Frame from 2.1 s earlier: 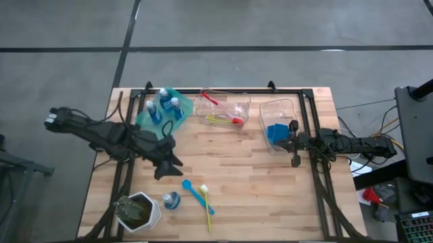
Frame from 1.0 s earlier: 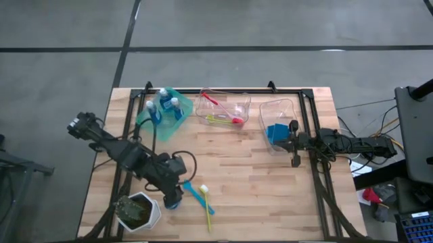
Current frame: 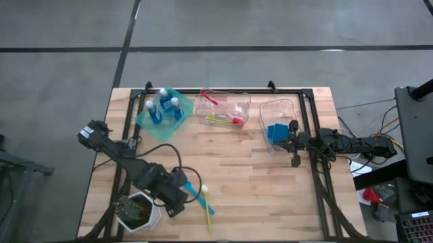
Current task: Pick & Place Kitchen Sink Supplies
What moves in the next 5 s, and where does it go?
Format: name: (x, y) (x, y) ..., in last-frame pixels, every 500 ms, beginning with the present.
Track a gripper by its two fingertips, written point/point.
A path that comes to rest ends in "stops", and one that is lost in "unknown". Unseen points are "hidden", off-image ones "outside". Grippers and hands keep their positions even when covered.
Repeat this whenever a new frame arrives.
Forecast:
blue soap bottle with white cap: hidden hidden hidden hidden hidden hidden (174, 161) (173, 146) (170, 123) (164, 117) (163, 121)
robot's left gripper: (170, 189)/(176, 201) (165, 189)/(172, 201) (166, 192)/(172, 205) (167, 193)/(172, 204) (168, 196)/(170, 202) (165, 188)/(168, 194) (166, 163)/(168, 169) (168, 135)/(171, 141) (164, 113)/(167, 118) (158, 105)/(162, 109) (158, 112)/(162, 116)

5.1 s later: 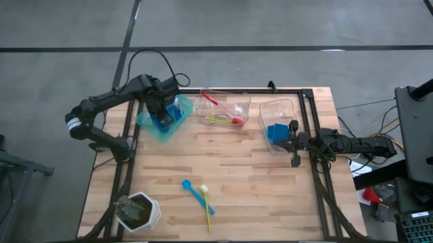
robot's left gripper: (159, 113)/(162, 118) (161, 113)/(164, 117) (161, 114)/(164, 118) (159, 110)/(164, 117) (161, 107)/(167, 115) (184, 129)/(187, 139) (200, 161)/(199, 172) (211, 179)/(207, 189) (215, 196)/(209, 206) (212, 199)/(206, 208) (211, 199)/(206, 207)

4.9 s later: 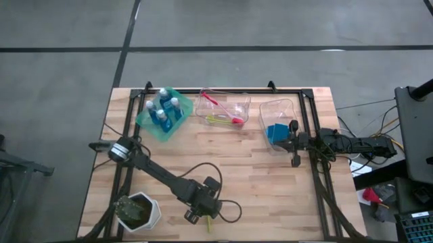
yellow toothbrush: (206, 206) (206, 205) (206, 205) (208, 199) (212, 177) (216, 150) (220, 131) (224, 111) (224, 102) (224, 104) (224, 106)
robot's left gripper: (211, 199)/(205, 208) (207, 198)/(203, 204) (206, 200)/(205, 203) (207, 199)/(206, 200) (212, 174)/(212, 175) (215, 135)/(215, 136) (217, 107)/(217, 108) (219, 101)/(219, 103) (219, 101)/(219, 103) (219, 105)/(219, 106) (220, 105)/(220, 107)

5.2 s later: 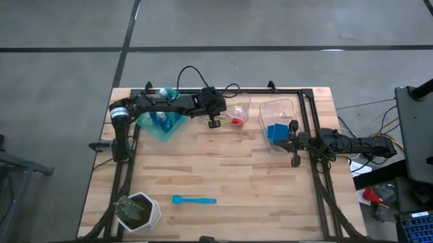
yellow toothbrush: (224, 107) (221, 113) stops
blue toothbrush: (193, 200) (193, 200) (193, 200) (193, 200) (193, 200) (193, 200) (193, 199) (193, 198) (193, 197) (193, 192) (192, 189)
robot's left gripper: (219, 106)/(220, 107) (219, 106)/(219, 108) (217, 109)/(218, 111) (210, 129)/(211, 138) (205, 165)/(204, 178) (199, 180)/(199, 194) (195, 190)/(194, 202) (194, 190)/(193, 202) (190, 187)/(189, 200) (191, 185)/(191, 195) (190, 188)/(190, 190)

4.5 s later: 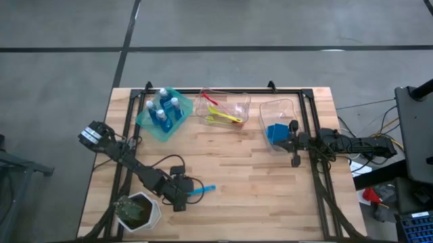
blue toothbrush: (193, 192) (192, 189) (198, 187) (208, 176) (222, 140) (224, 107) (223, 101) (221, 103) (220, 107) (219, 112) (219, 113)
robot's left gripper: (191, 185)/(191, 195) (190, 188)/(190, 190) (196, 187)/(196, 189) (205, 175)/(205, 177) (219, 139)/(219, 141) (218, 105)/(218, 107) (218, 99)/(219, 101) (218, 103)/(218, 105) (217, 105)/(218, 107) (215, 102)/(217, 106) (219, 101)/(222, 106)

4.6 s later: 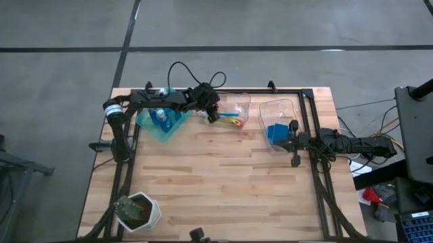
robot's left gripper: (215, 101)/(218, 106) (222, 104)/(223, 108) (225, 127)/(225, 127) (199, 133)/(199, 133) (181, 138)/(181, 138) (176, 144)/(176, 144) (168, 149)/(168, 149) (173, 150)/(173, 151) stops

